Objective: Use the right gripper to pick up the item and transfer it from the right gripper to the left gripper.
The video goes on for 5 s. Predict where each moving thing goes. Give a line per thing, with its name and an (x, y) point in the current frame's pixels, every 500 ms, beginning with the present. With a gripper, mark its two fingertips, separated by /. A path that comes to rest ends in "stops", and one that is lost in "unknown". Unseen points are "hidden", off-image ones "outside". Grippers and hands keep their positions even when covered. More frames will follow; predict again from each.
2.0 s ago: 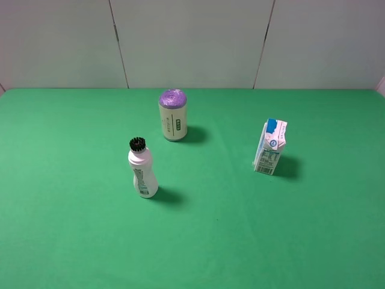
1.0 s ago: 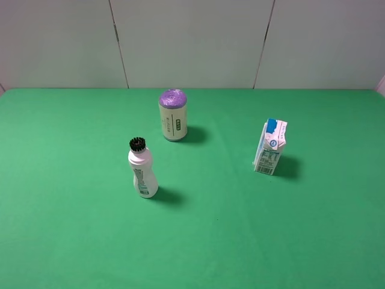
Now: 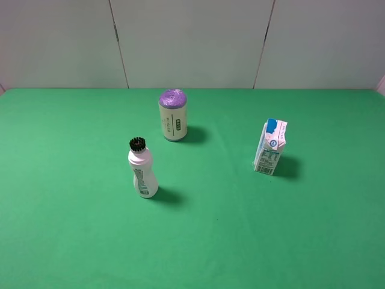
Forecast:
white and blue milk carton: (270, 147) (270, 147) (270, 147) (270, 147) (270, 147) (270, 147) (270, 147) (270, 147) (272, 146) (277, 137) (282, 107)
right gripper: outside outside outside outside (288, 78)/(344, 75) (266, 118)/(315, 113) (257, 142)/(302, 136) (255, 149)/(298, 144) (260, 148)/(292, 143) (267, 138)/(290, 132) (271, 108)/(298, 101)

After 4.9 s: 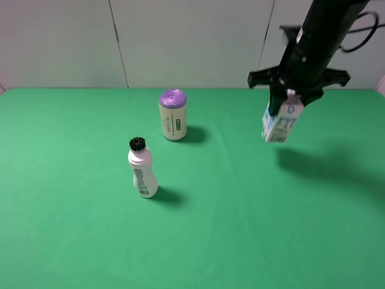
white and blue milk carton: (283, 114) (279, 87) (252, 82) (231, 76) (220, 70) (210, 64) (199, 58) (197, 56) (196, 55) (197, 55) (200, 56)
left gripper: outside outside outside outside (58, 135)/(37, 123) (81, 128)/(62, 110) (105, 122)/(87, 97) (138, 109)/(119, 87) (172, 95)/(151, 77) (196, 101)/(174, 79) (201, 94)/(186, 81)
right gripper: (273, 115)/(298, 108) (267, 88)/(299, 81) (245, 84)/(270, 76) (229, 80)/(250, 72) (221, 75)/(240, 66) (213, 69)/(229, 61) (205, 63)/(219, 55) stops

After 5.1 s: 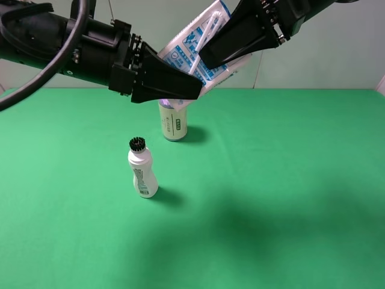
white and blue milk carton: (202, 56) (204, 58) (205, 62) (205, 66) (205, 66) (205, 66) (205, 66) (205, 66) (205, 66) (205, 66) (200, 56)
left gripper: (200, 90)/(189, 81) (200, 91)/(189, 81) (199, 93)/(189, 82) (198, 94)/(188, 82) (198, 94)/(188, 82) (198, 94)/(188, 82) (198, 94)/(188, 82) (198, 94)/(188, 82) (198, 94)/(188, 82) (198, 94)/(188, 82) (195, 85)/(185, 73)
right gripper: (204, 62)/(218, 54) (203, 59)/(223, 53) (196, 50)/(229, 45) (214, 43)/(252, 37) (278, 33)/(310, 26) (340, 60)/(363, 53) (373, 163)/(380, 156) outside outside outside outside

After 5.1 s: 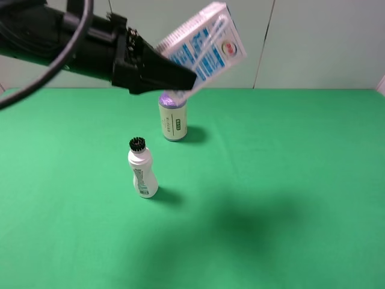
white and blue milk carton: (199, 52) (130, 42) (68, 50) (40, 88) (63, 126) (90, 149) stops
left gripper: (194, 82)/(183, 70) (131, 69)/(115, 58) (73, 73)/(54, 63) (47, 104)/(26, 97) (70, 135)/(51, 130) (99, 155)/(80, 148) (105, 154)/(74, 142) (107, 149)/(70, 135) (97, 129)/(58, 117) (66, 111)/(24, 103) outside

